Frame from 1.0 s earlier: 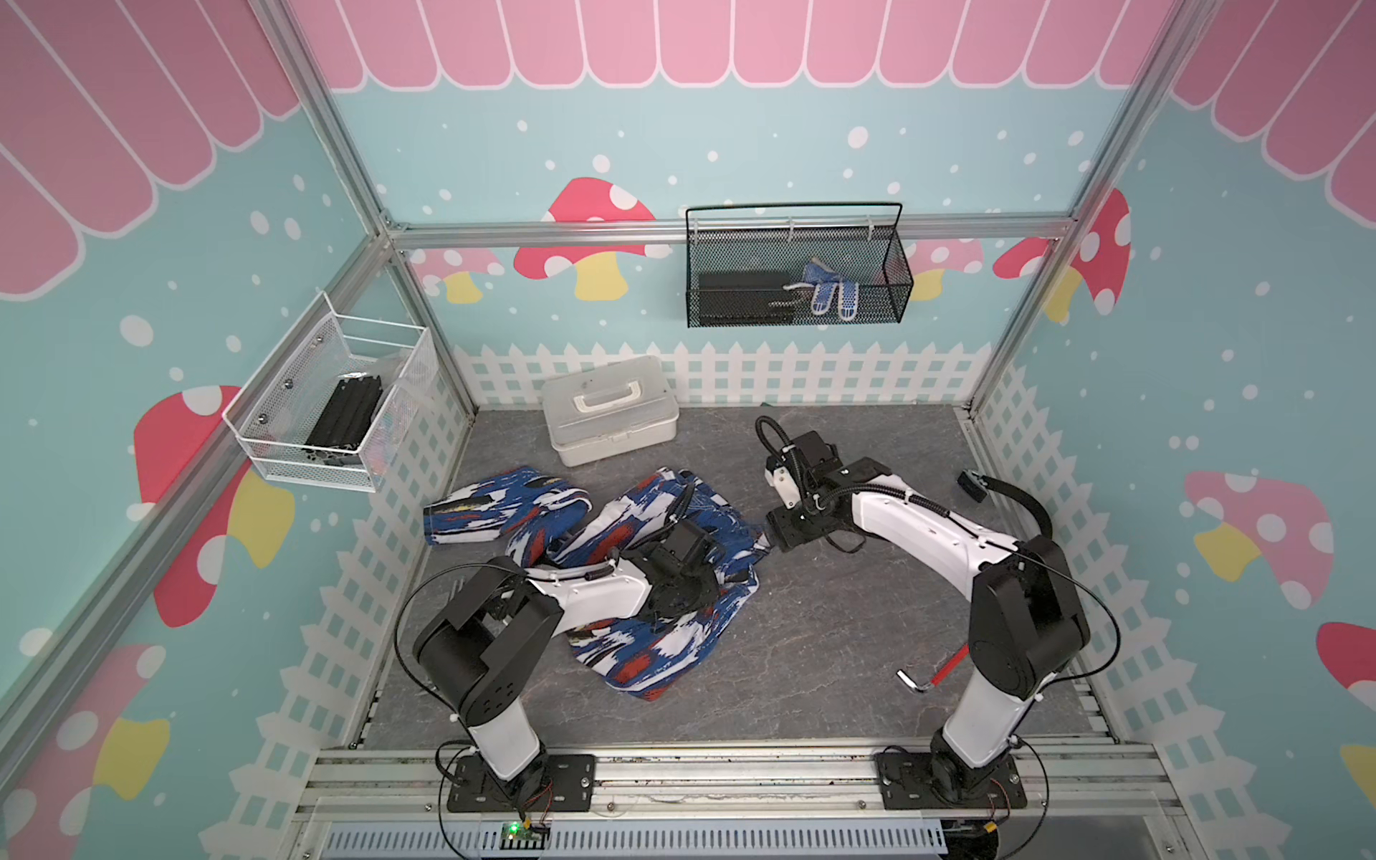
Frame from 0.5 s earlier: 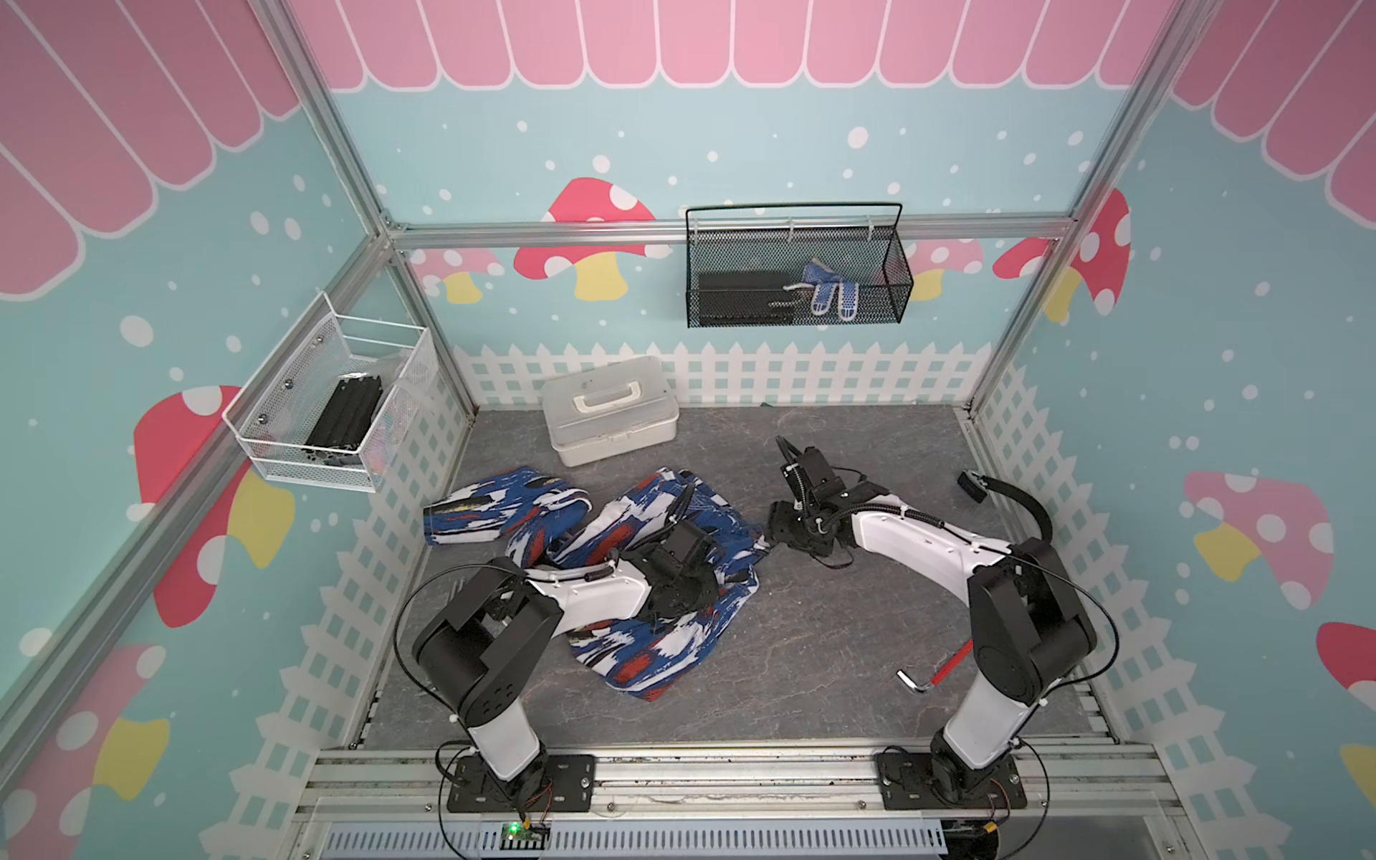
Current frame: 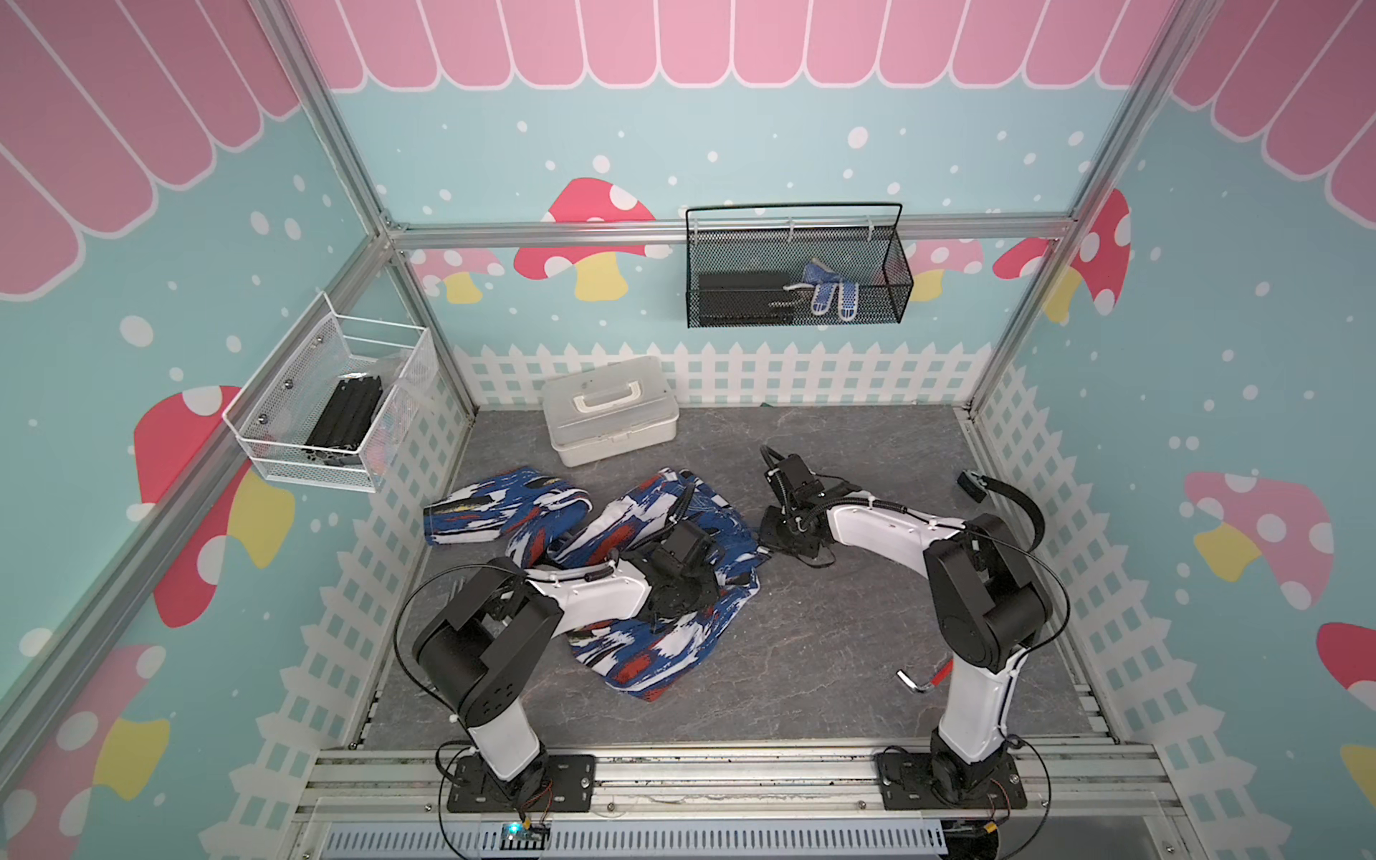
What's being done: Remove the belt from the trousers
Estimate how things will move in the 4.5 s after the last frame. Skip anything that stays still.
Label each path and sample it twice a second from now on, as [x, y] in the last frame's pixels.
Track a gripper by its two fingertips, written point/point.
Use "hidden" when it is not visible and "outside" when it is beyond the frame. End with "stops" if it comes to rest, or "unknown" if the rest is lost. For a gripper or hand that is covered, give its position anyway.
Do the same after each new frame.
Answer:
black belt: [914, 527] [892, 472] [882, 426] [831, 462] [804, 476] stops
blue, white and red patterned trousers: [623, 565] [625, 560] [627, 561] [635, 568] [654, 594] stops
robot's left gripper: [703, 600]/[706, 599] [706, 596]/[708, 595] [708, 593]/[710, 592] [729, 597]/[732, 596] [712, 629]/[739, 635] [581, 510]/[641, 502] [510, 542]/[566, 528] [517, 529]/[571, 518] [523, 519]/[576, 510] [529, 511]/[582, 505]
robot's right gripper: [775, 541]/[775, 541] [814, 464]/[814, 464] [917, 325]/[918, 325] [806, 453]/[806, 453] [734, 502]/[745, 506] [790, 451]/[832, 451] [882, 555]/[935, 543] [902, 518]/[956, 519] [884, 536]/[935, 535] [878, 523]/[929, 518]

